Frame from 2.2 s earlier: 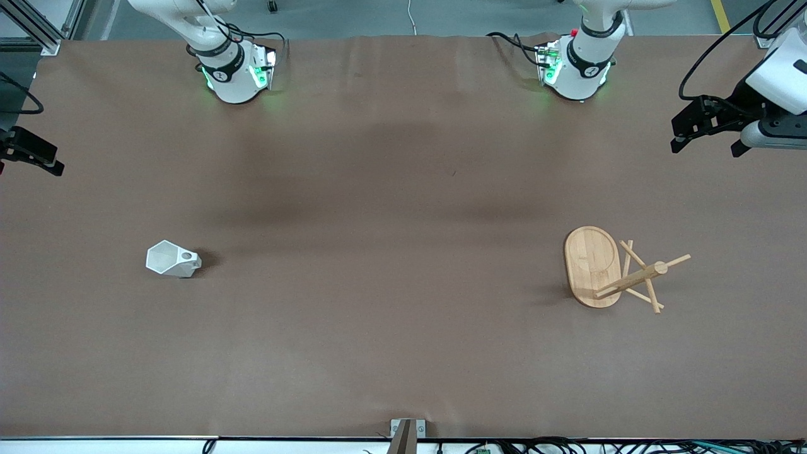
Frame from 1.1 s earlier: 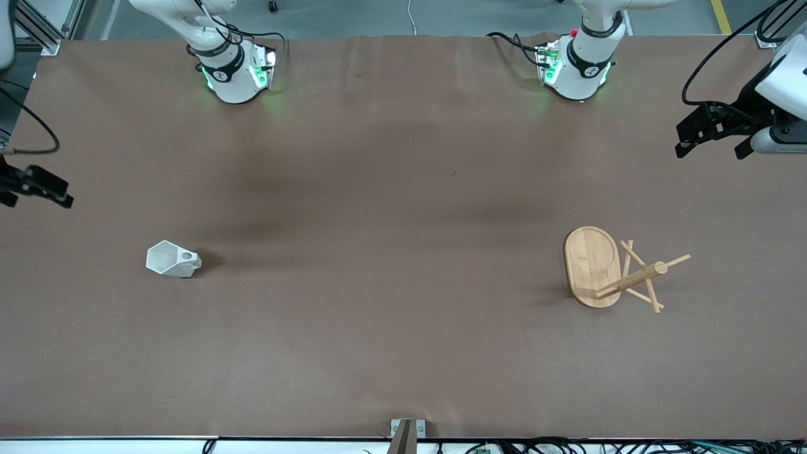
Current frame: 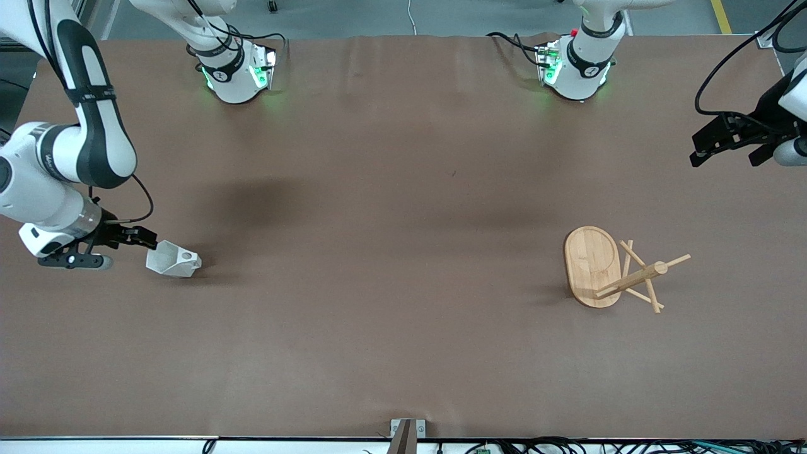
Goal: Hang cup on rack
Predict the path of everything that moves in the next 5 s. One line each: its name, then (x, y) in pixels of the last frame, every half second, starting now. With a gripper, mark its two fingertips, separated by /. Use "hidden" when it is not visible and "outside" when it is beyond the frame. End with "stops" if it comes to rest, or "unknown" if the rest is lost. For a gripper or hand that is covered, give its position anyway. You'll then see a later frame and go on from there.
white faceted cup: (173, 260) (173, 260) (173, 260) (175, 254) (176, 242) (196, 219) (255, 199) (303, 180) (351, 160) (386, 144) (392, 136)
robot's left gripper: (694, 163)/(749, 162) (693, 174)/(747, 173) (693, 174)/(747, 173) (691, 173)/(746, 173) (689, 171)/(744, 171) (689, 170)/(744, 171) (660, 164)/(716, 169) (561, 128)/(612, 151) (523, 107)/(561, 144) (473, 85)/(500, 127) (440, 70)/(464, 114)
robot's right gripper: (117, 244)/(152, 246) (135, 249)/(167, 249) (141, 255)/(168, 255) (153, 259)/(159, 259) (145, 246)/(146, 246) (172, 221)/(174, 221) (243, 204)/(244, 203) (314, 174)/(315, 173) (360, 161)/(360, 160) (373, 158)/(373, 157) (378, 148)/(378, 147)

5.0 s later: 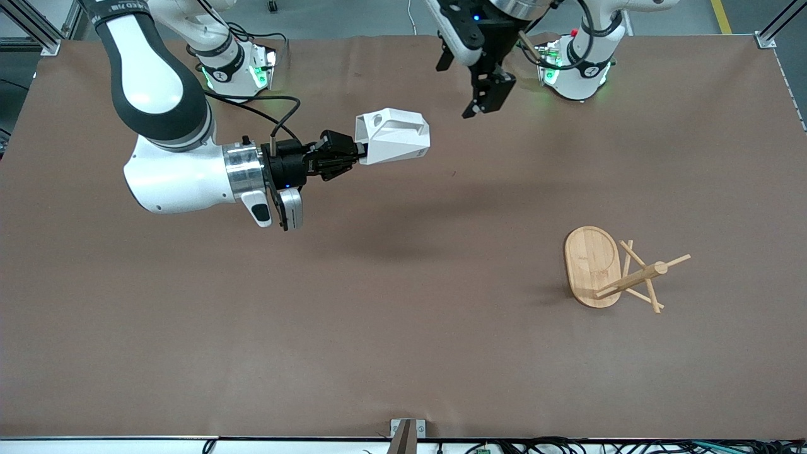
white faceted cup: (392, 136) (392, 135) (391, 125) (391, 119) (410, 131) (443, 157) (476, 183) (515, 202) (555, 217) (582, 228) (580, 226)
robot's left gripper: (443, 71)/(467, 115) (419, 76)/(441, 119) (409, 86)/(427, 128) (406, 92)/(423, 134) (409, 106)/(421, 137) (416, 113)/(428, 142) (469, 153)/(489, 183) (532, 192)/(561, 216) (567, 203)/(598, 219) (569, 199)/(598, 211) (563, 201)/(591, 209)
robot's right gripper: (378, 149)/(378, 148) (378, 147)/(378, 146) (378, 137)/(379, 136) (380, 132)/(380, 131) (381, 129)/(381, 128) (379, 133)/(381, 122) (334, 162)/(341, 133) (227, 195)/(249, 168) (107, 195)/(154, 172) (16, 185)/(81, 170) (5, 159)/(62, 157)

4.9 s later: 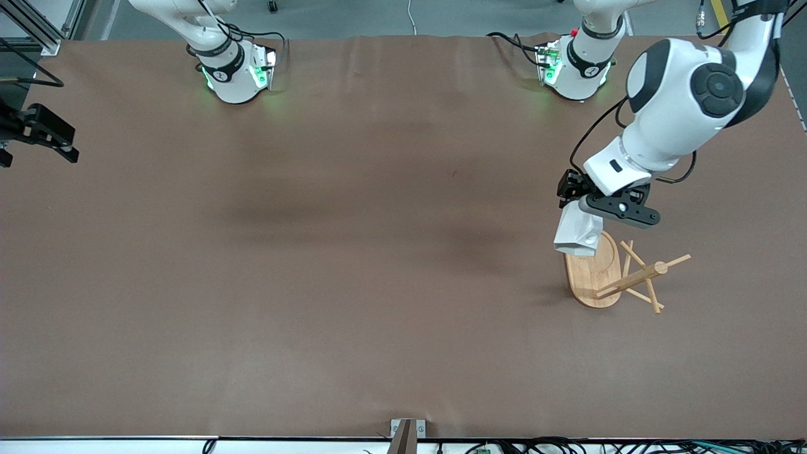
white faceted cup: (579, 228) (584, 222) (597, 227) (598, 234) (599, 240) (602, 244) (609, 251) (613, 256) (615, 261) (618, 269) (618, 270)
robot's left gripper: (563, 204)/(592, 212) (569, 200)/(597, 207) (587, 204)/(614, 212) (585, 210)/(612, 219) (587, 215)/(613, 226) (591, 220)/(617, 230) (601, 225)/(627, 236) (600, 231)/(626, 242) (598, 230)/(635, 246) (615, 229)/(654, 246) (648, 217)/(694, 229)
robot's right gripper: (13, 162)/(74, 158) outside/(52, 156) (2, 160)/(57, 160) (6, 160)/(60, 161) (7, 160)/(61, 161) (9, 160)/(62, 161) (12, 160)/(66, 162) stops

